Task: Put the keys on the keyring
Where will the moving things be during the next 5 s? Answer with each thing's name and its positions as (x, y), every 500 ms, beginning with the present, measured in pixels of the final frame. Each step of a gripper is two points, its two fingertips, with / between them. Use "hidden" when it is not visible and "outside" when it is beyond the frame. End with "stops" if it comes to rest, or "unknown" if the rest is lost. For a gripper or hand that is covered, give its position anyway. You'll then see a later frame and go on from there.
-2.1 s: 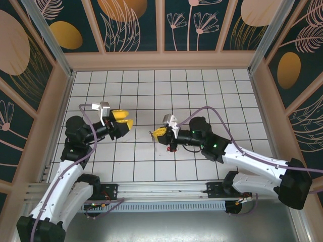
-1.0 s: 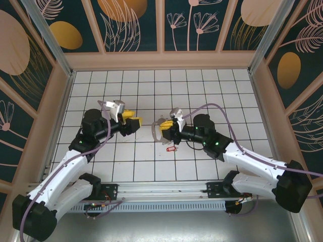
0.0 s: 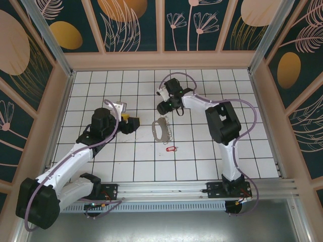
robot's right gripper: (161, 110)/(168, 105) (160, 114)/(165, 109) (161, 115)/(165, 112) (162, 117)/(166, 113) (163, 119)/(167, 116) (164, 120)/(168, 117) (163, 122)/(166, 119) (163, 122)/(166, 119) (165, 119)/(166, 118) (165, 117)/(165, 117) (163, 120)/(163, 120)

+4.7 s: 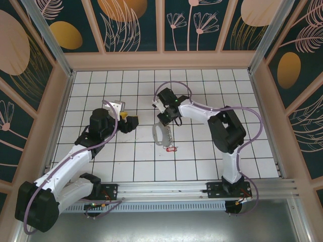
metal keyring holder with rings: (163, 135) (162, 135) (162, 135) (162, 135) (162, 135) (162, 135) (162, 136) (151, 124) (152, 126) (159, 134) (155, 131)
robot's left gripper: (127, 113)/(138, 116) (127, 113)/(138, 116) (127, 113)/(137, 116) (127, 113)/(137, 116) (127, 113)/(137, 116) (127, 113)/(137, 116) (127, 113)/(137, 116) (126, 111)/(136, 114) (134, 110)/(140, 115) (142, 117)/(143, 127) (152, 121)/(152, 127)
robot's right gripper: (164, 119)/(164, 119) (162, 120)/(164, 118) (159, 117)/(163, 114) (161, 118)/(164, 115) (161, 121)/(163, 120) (160, 122)/(163, 120) (160, 119)/(160, 119) (152, 119)/(152, 119) (153, 115)/(153, 115) (155, 117)/(155, 117) (155, 120)/(155, 120)

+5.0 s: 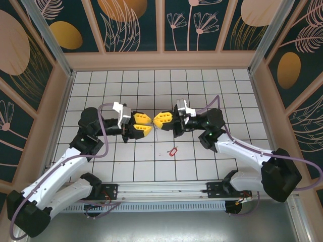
metal keyring holder with rings: (155, 131) (155, 134) (156, 135) (156, 137) (158, 139) (158, 143) (158, 145) (160, 142) (163, 140) (168, 141) (159, 148)
robot's left gripper: (151, 121)/(152, 127) (154, 124)/(154, 124) (154, 120)/(154, 120) (154, 129)/(154, 129) (155, 133)/(155, 133) (156, 135)/(156, 135) (155, 129)/(157, 139) (158, 128)/(160, 136) (160, 127)/(160, 135) (163, 128)/(163, 132) (164, 127)/(164, 132)
robot's right gripper: (155, 120)/(155, 120) (154, 122)/(154, 122) (159, 128)/(161, 120) (161, 131)/(163, 127) (159, 135)/(161, 130) (158, 134)/(158, 133) (161, 129)/(161, 129) (168, 132)/(168, 132) stops

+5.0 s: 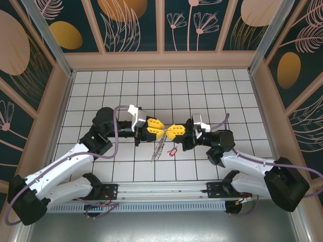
metal keyring holder with rings: (159, 148) (164, 143) (165, 133) (163, 138) (161, 143) (158, 148) stops
robot's left gripper: (164, 127)/(164, 132) (165, 129)/(165, 129) (161, 128)/(161, 128) (160, 134)/(160, 134) stops
robot's right gripper: (167, 131)/(167, 131) (167, 131)/(167, 128) (165, 132)/(167, 127) (165, 139)/(167, 134) (163, 138)/(164, 134) (164, 137)/(164, 137) (163, 137)/(163, 137) stops

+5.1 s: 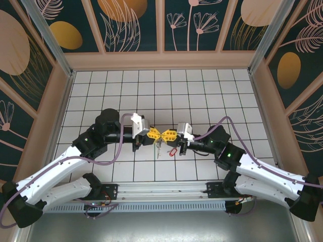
robot's left gripper: (161, 136)/(161, 137) (160, 137)/(160, 137) (160, 138)/(160, 138) (160, 137)/(160, 137) (159, 139)/(159, 139) (159, 137)/(159, 137) (156, 139)/(156, 139) stops
robot's right gripper: (161, 136)/(161, 136) (161, 137)/(161, 136) (161, 138)/(162, 134) (162, 137)/(162, 137) (160, 140)/(161, 140) (164, 146)/(169, 132) (176, 142)/(184, 137) (176, 151)/(183, 150) (173, 148)/(179, 147) (176, 146)/(180, 145) (176, 146)/(178, 145)

